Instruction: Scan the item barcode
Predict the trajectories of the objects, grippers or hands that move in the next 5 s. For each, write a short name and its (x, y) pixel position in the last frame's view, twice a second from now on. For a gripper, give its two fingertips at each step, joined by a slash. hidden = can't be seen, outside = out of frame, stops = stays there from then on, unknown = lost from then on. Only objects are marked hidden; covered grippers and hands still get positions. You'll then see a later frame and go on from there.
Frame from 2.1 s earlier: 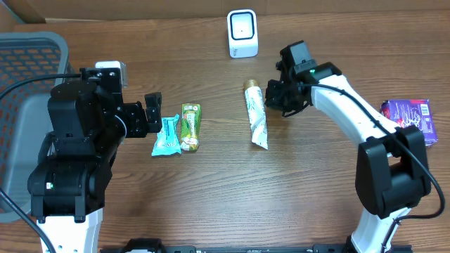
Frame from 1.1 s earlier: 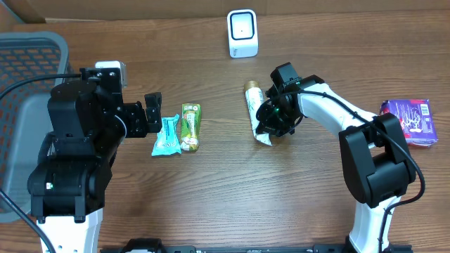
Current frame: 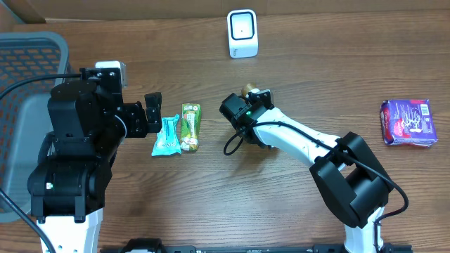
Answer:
white tube with gold cap: (260, 116) (264, 118) (264, 119) (264, 119) (259, 119) (259, 119) (252, 117) (250, 117) (261, 98) (271, 79) (279, 67)
robot's right gripper: (269, 128)/(282, 125) (257, 107)/(287, 103) (264, 124)/(288, 117) (257, 129)/(275, 123) (261, 128)/(262, 127) (252, 127)/(267, 126) (245, 129)/(259, 125) (252, 128)/(253, 127) (262, 114)/(263, 114) (270, 93)/(271, 93) (278, 87)/(280, 87)

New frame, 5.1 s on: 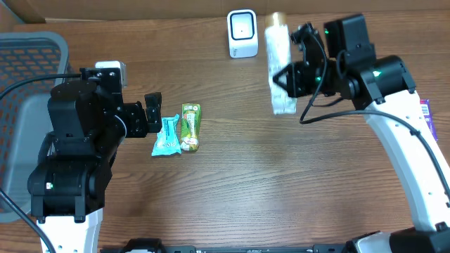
white tube with gold cap: (281, 65) hidden (262, 20) (257, 32) (258, 37) (245, 46) (335, 71) (365, 96) (372, 102) stops
robot's right gripper: (281, 77)/(283, 76) (288, 31)/(290, 30) (267, 24)/(269, 23) (262, 41)/(263, 40) (266, 41)/(267, 40) (256, 54)/(257, 52) (339, 76)/(341, 77) (366, 100)/(369, 106) (341, 87)/(356, 101) (247, 97)/(263, 100) (197, 121)/(210, 120)

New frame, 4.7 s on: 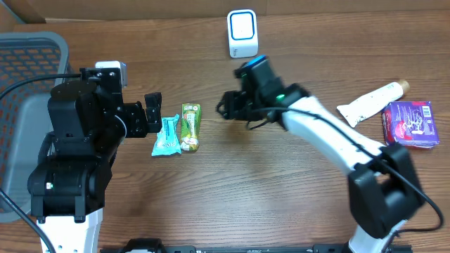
green packet: (191, 127) (191, 127) (193, 127) (203, 124) (206, 122) (207, 122) (207, 121) (206, 124) (215, 116) (235, 94) (259, 71)
robot's right gripper: (214, 111)/(228, 111) (194, 124)/(207, 123) (186, 131)/(200, 130) (207, 134)/(218, 135) (218, 127)/(226, 128) (209, 126)/(224, 121) (203, 131)/(219, 124) (210, 129)/(213, 127) (217, 125)/(217, 125) (244, 99)/(244, 99) (285, 62)/(285, 62)

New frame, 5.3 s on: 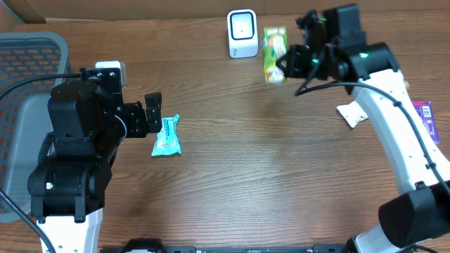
green packet: (275, 55) hidden hidden (254, 15) (253, 20) (274, 32) (340, 38) (353, 86) (360, 95) stops
robot's right gripper: (282, 57)/(282, 57) outside (260, 22)/(260, 22) (262, 24)/(262, 24) (260, 23)/(260, 23) (258, 35)/(259, 35) (344, 50)/(344, 50) (351, 95)/(351, 95) (351, 92)/(373, 112) (246, 75)/(275, 82) (173, 124)/(195, 120)

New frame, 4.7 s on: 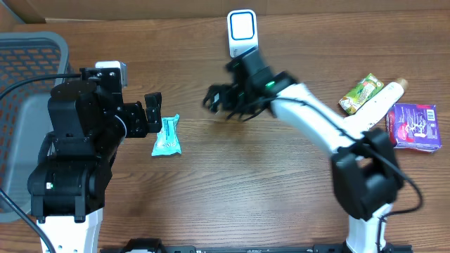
teal packet: (167, 136) (167, 136) (167, 136) (168, 136) (168, 136) (168, 135) (171, 132) (175, 129) stops
robot's left gripper: (112, 96)/(157, 96) (113, 97)/(157, 96) (115, 98)/(159, 97) (120, 97)/(162, 95) (128, 98)/(167, 96) (140, 135)/(176, 130) (141, 128)/(176, 117) (115, 125)/(145, 104) (109, 120)/(140, 99) (99, 115)/(131, 94) (99, 115)/(131, 94)
robot's right gripper: (202, 106)/(229, 106) (158, 133)/(179, 126) (163, 135)/(181, 128) (169, 135)/(180, 131) (169, 138)/(179, 135) (174, 137)/(174, 137) (175, 136)/(175, 136) (199, 124)/(199, 124) (171, 130)/(191, 121) (168, 130)/(185, 124) (186, 129)/(186, 129)

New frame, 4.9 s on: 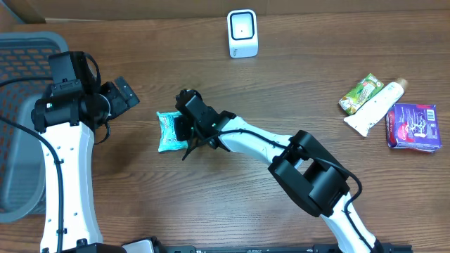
teal packet: (172, 131) (193, 128) (214, 125) (216, 125) (216, 125) (220, 129) (209, 126) (207, 135) (216, 150) stops
robot's right gripper: (179, 126)/(179, 126) (216, 119)/(218, 118) (211, 123)/(232, 117) (200, 115)/(232, 117) (203, 119)/(233, 121) (216, 129)/(227, 128) (201, 140)/(209, 138) (209, 127)/(213, 128) (216, 133)/(238, 138) (209, 124)/(238, 114) (185, 157)/(206, 137)

